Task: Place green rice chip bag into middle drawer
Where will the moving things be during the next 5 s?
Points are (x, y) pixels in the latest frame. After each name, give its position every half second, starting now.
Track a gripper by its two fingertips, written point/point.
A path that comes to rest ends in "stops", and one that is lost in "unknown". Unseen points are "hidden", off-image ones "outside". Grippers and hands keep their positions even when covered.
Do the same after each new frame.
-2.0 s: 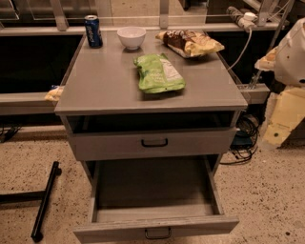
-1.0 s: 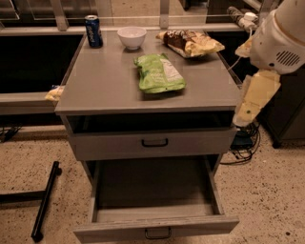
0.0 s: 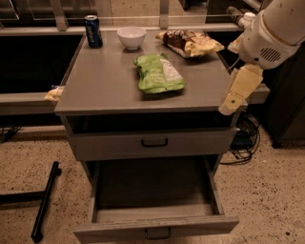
green rice chip bag: (159, 74) (159, 74) (159, 74) (159, 74) (159, 74) (159, 74) (159, 74) (158, 75) (159, 74) (162, 74) (168, 76)
robot gripper: (224, 112)/(228, 48) (213, 101)/(222, 43) (195, 90)/(208, 39) (177, 88)/(190, 44) (165, 88)/(178, 49) (155, 87)/(169, 53) (148, 85)/(163, 57) (147, 87)/(158, 65) (149, 89)/(153, 74) (155, 90)/(151, 81) (165, 93)/(154, 85)

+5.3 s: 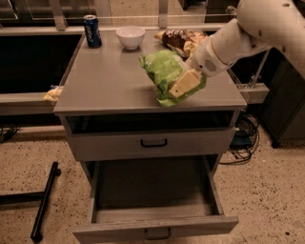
green rice chip bag: (172, 77) (175, 79) (177, 89) (183, 108) (195, 134) (199, 152) (201, 158) (196, 165) (191, 173) (186, 180) (184, 182)
robot gripper: (172, 94)/(156, 89) (182, 100)/(164, 95) (188, 110)/(170, 108) (197, 129)/(180, 129) (212, 154)/(195, 156) (216, 170)/(201, 172) (218, 175)/(203, 178) (212, 183)/(197, 184) (206, 191)/(192, 191) (200, 198)/(188, 196) (197, 199)/(186, 197)

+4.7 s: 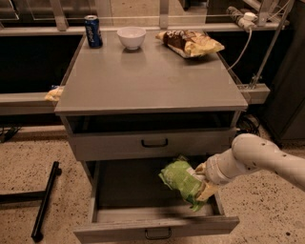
green rice chip bag: (184, 182) (185, 183) (187, 187) (183, 187) (176, 183) (171, 180) (172, 179) (173, 176) (176, 175) (179, 174) (183, 174)
robot gripper: (198, 199)/(186, 197) (198, 201)/(187, 198) (200, 205)/(189, 200) (194, 205)/(184, 198) (186, 200)/(178, 193) (181, 196)/(173, 189) (181, 195)/(173, 187) (181, 191)/(176, 172) (186, 194)/(182, 164) (192, 199)/(191, 161) (199, 205)/(200, 157)

